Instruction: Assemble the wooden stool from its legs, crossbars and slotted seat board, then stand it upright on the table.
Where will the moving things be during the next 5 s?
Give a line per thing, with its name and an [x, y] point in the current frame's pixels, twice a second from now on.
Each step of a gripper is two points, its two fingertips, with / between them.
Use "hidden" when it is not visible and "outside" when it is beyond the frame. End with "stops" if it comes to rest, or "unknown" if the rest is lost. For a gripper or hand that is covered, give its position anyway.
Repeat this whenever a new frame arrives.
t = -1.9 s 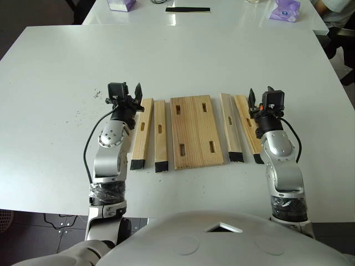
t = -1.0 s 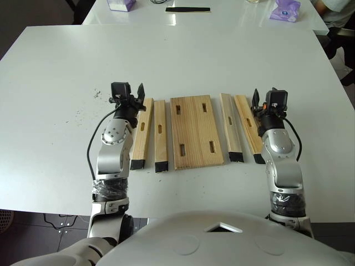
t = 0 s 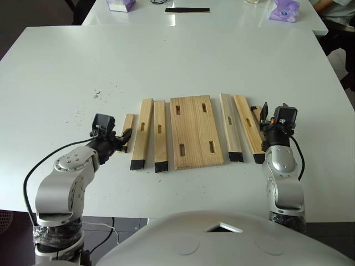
short wooden crossbar: [126, 133] [119, 132] [126, 108] [179, 40] [220, 88] [215, 105] [217, 107] [230, 91] [275, 110] [272, 113] [270, 117]
left gripper: [113, 125]/[131, 129] [111, 130]/[124, 131] [118, 109]/[131, 112] [169, 43]/[180, 53] [208, 87]/[212, 104] [207, 101]/[210, 118] [209, 105]/[212, 121] [197, 93]/[204, 108] [184, 89]/[192, 101] [185, 93]/[194, 104] [187, 94]/[195, 106]
right gripper: [266, 102]/[284, 103] [269, 98]/[288, 100] [267, 83]/[285, 83] [234, 75]/[245, 65] [221, 111]/[221, 86] [221, 108]/[220, 86] [218, 113]/[220, 95] [229, 97]/[231, 83] [273, 115]/[276, 104] [270, 118]/[272, 108] [269, 122]/[270, 111]

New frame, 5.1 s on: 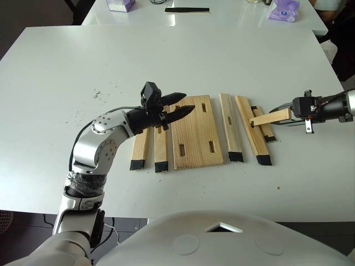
short wooden crossbar: [270, 117] [267, 114] [264, 124] [261, 127] [259, 122] [261, 121] [258, 122] stops
wooden leg with black tip: [253, 130] [255, 131] [255, 142] [253, 145] [251, 139] stops
left gripper: [187, 95]/[195, 106] [191, 100]/[200, 111] [195, 105]/[205, 117] [196, 108]/[205, 118] [193, 109]/[202, 119] [191, 108]/[200, 118] [190, 104]/[199, 115] [190, 105]/[199, 115] [188, 99]/[197, 109] [174, 107]/[185, 115] [173, 112]/[184, 120]
right gripper: [268, 122]/[270, 112] [267, 119]/[265, 109] [265, 129]/[261, 117] [261, 133]/[258, 121] [262, 123]/[264, 106] [267, 99]/[271, 84] [247, 77]/[258, 61] [233, 95]/[242, 80] [255, 83]/[262, 64] [258, 147]/[271, 129] [254, 157]/[269, 143]

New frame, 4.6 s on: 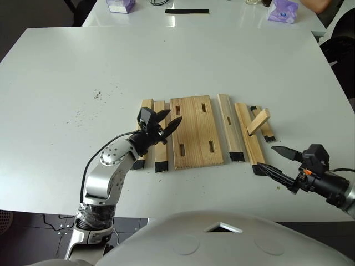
short wooden crossbar: [258, 122] [256, 121] [255, 121] [262, 121] [258, 119] [281, 66] [300, 25] [283, 54] [266, 74] [261, 74] [239, 77]
wooden leg with black tip: [251, 139] [250, 138] [249, 137] [256, 137] [251, 134] [243, 89] [229, 50] [211, 73] [205, 95] [202, 95] [186, 94]
left gripper: [170, 110]/[182, 117] [173, 113]/[184, 120] [176, 116]/[187, 124] [175, 116]/[186, 124] [175, 117]/[186, 124] [187, 90]/[198, 102] [203, 65]/[213, 81] [216, 70]/[223, 91] [222, 81]/[227, 105] [219, 91]/[223, 109] [202, 91]/[205, 108]
right gripper: [257, 163]/[271, 147] [253, 155]/[268, 142] [248, 147]/[265, 137] [246, 153]/[265, 142] [250, 147]/[265, 141] [252, 120]/[264, 106] [249, 102]/[259, 78] [239, 121]/[244, 97] [234, 131]/[237, 109] [234, 132]/[237, 111] [244, 138]/[247, 121]

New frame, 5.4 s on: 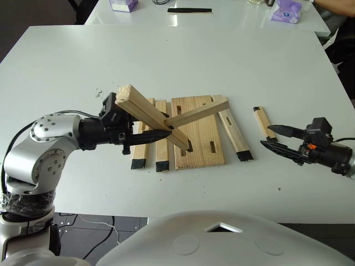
short wooden crossbar: [196, 114] [193, 126] [199, 132] [208, 128] stops
wooden leg with black tip: [154, 117] [154, 128] [162, 132] [173, 128] [172, 129] [171, 129] [171, 129] [171, 129] [171, 129] [171, 129] [169, 127]
wooden leg with black tip: [142, 134] [142, 134] [143, 134] [143, 134] [143, 134] [137, 133] [133, 126] [137, 32] [229, 42] [245, 52] [249, 56]
slotted wooden seat board: [196, 132] [195, 131] [195, 128] [200, 124] stops
left gripper: [169, 116]/[172, 132] [167, 125]/[170, 142] [171, 129]/[175, 146] [167, 131]/[174, 148] [146, 131]/[159, 144] [131, 132]/[145, 141] [125, 127]/[139, 132] [125, 40]/[141, 47] [191, 51]/[205, 83] [200, 66]/[212, 98] [200, 68]/[211, 101]
right gripper: [260, 141]/[267, 127] [253, 143]/[260, 128] [249, 145]/[255, 130] [243, 151]/[248, 136] [246, 155]/[253, 141] [246, 157]/[254, 144] [249, 152]/[258, 139] [281, 104]/[294, 90] [265, 87]/[271, 57] [237, 80]/[247, 48] [228, 77]/[226, 44]

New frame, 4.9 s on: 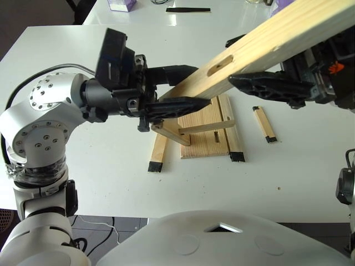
wooden leg with black tip: [248, 57] [250, 53] [261, 20] [282, 74] [269, 112] [256, 126] [254, 139] [255, 125] [254, 119] [252, 118] [252, 123]
left gripper: [200, 69]/[211, 102] [201, 65]/[212, 98] [194, 32]/[209, 59] [136, 69]/[149, 82] [145, 102]/[153, 117] [146, 117]/[152, 133] [152, 114]/[156, 132] [158, 116]/[163, 137] [162, 118]/[169, 139] [166, 121]/[173, 141] [167, 118]/[175, 138]
right gripper: [228, 78]/[226, 44] [230, 75]/[228, 43] [247, 37]/[257, 14] [264, 87]/[271, 68] [255, 125]/[252, 108] [243, 138]/[245, 119] [244, 149]/[243, 129] [244, 138]/[242, 120] [243, 133]/[240, 116] [240, 133]/[238, 117] [239, 142]/[237, 123]

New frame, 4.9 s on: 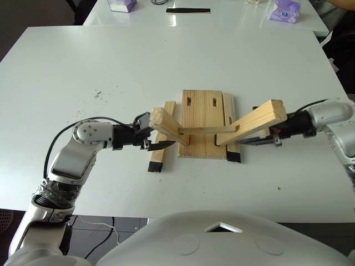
short wooden crossbar: [207, 130] [208, 131] [209, 131] [210, 131] [209, 131] [209, 132] [205, 134] [202, 136] [197, 139] [192, 141] [200, 138]
wooden leg with black tip: [169, 127] [170, 127] [171, 128] [172, 129] [171, 129] [170, 129] [166, 131] [163, 133] [158, 137] [152, 141] [162, 135]
wooden leg with black tip: [252, 122] [253, 123] [254, 124] [255, 124] [254, 124] [253, 124] [248, 127] [246, 130] [242, 132] [236, 132] [245, 132]
slotted wooden seat board: [202, 125] [203, 125] [204, 125] [205, 125] [204, 125] [204, 125] [201, 127] [199, 128] [196, 129] [189, 130] [195, 129]
left gripper: [168, 122]/[176, 142] [164, 103]/[174, 122] [161, 83]/[172, 102] [158, 64]/[170, 82] [190, 80]/[192, 103] [201, 86]/[201, 111] [211, 95]/[207, 122] [211, 105]/[207, 130] [213, 111]/[210, 135] [204, 102]/[205, 126] [139, 98]/[143, 120]
right gripper: [239, 142]/[237, 123] [240, 141]/[239, 123] [242, 141]/[242, 122] [243, 140]/[244, 122] [249, 139]/[251, 116] [246, 139]/[248, 115] [241, 141]/[244, 123] [239, 143]/[242, 126] [235, 145]/[237, 129] [229, 145]/[231, 129] [238, 146]/[240, 129]

